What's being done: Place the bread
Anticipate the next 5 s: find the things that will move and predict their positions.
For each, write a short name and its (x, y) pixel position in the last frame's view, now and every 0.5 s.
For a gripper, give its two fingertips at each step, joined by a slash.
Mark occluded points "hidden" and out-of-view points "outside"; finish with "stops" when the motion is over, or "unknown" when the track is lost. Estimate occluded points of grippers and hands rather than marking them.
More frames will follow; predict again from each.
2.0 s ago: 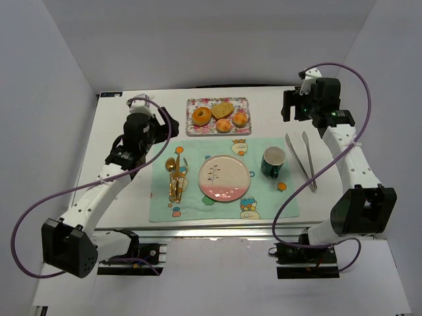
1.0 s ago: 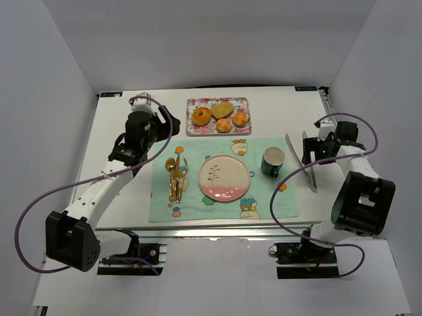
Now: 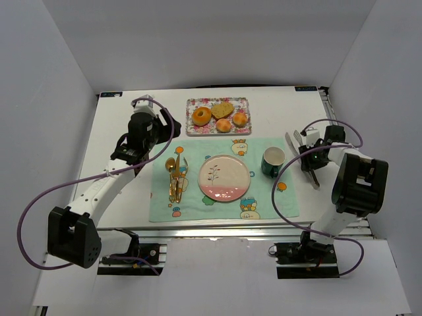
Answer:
metal tongs: (303, 157) (303, 138) (277, 105) (255, 110) (240, 122) (236, 123) (229, 121) (225, 120) stops
robot's left gripper: (163, 129)/(179, 124) (161, 129)/(178, 124) (161, 129)/(177, 124) (158, 127)/(175, 122) (157, 131)/(174, 125) stops
robot's right gripper: (303, 169)/(310, 166) (305, 149)/(307, 148) (280, 112)/(286, 108) (257, 118)/(260, 114) (245, 128)/(247, 124) (239, 134)/(240, 127) (231, 122)/(232, 114) (228, 123)/(228, 115) (228, 125)/(228, 116) (228, 125)/(228, 118) (226, 123)/(227, 119)

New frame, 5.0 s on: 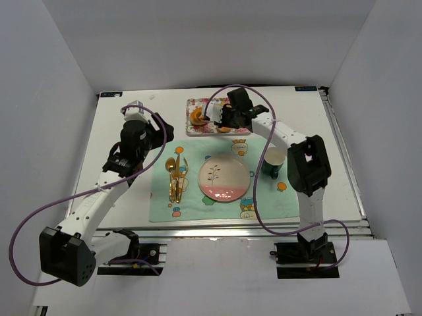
metal tongs: (222, 120) (222, 128) (236, 167) (237, 174) (236, 176) (235, 154) (233, 132) (232, 117) (231, 120) (228, 120) (224, 121)
orange bagel: (199, 117) (199, 122) (212, 164) (215, 173) (213, 180) stops
bread slice: (222, 110) (222, 110) (222, 110) (222, 110) (222, 110) (222, 110) (222, 110) (222, 110) (222, 110) (220, 110) (207, 112)
robot's right gripper: (226, 123)/(227, 119) (234, 132)/(235, 128) (251, 171)/(251, 168) (252, 178)/(252, 169) (251, 179)/(250, 170) (237, 140)/(238, 137) (232, 121)/(235, 117) (234, 124)/(239, 119) (233, 128)/(238, 123) (232, 125)/(235, 122) (225, 125)/(226, 123)

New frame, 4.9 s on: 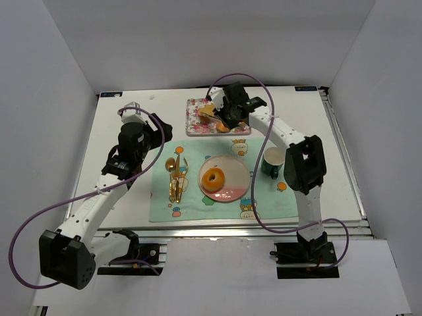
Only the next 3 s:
metal tongs: (225, 121) (229, 135) (246, 166) (253, 162) (258, 149) (292, 131) (306, 154)
bread slice: (208, 111) (204, 127) (218, 158) (223, 166) stops
robot's left gripper: (154, 132)/(170, 126) (153, 132)/(169, 126) (154, 132)/(170, 126) (155, 132)/(171, 126) (155, 132)/(171, 125) (168, 129)/(168, 129) (164, 133)/(178, 128)
robot's right gripper: (225, 125)/(227, 123) (234, 133)/(236, 130) (261, 171)/(262, 168) (263, 181)/(264, 174) (259, 167)/(261, 163) (296, 135)/(298, 135) (304, 161)/(314, 161)

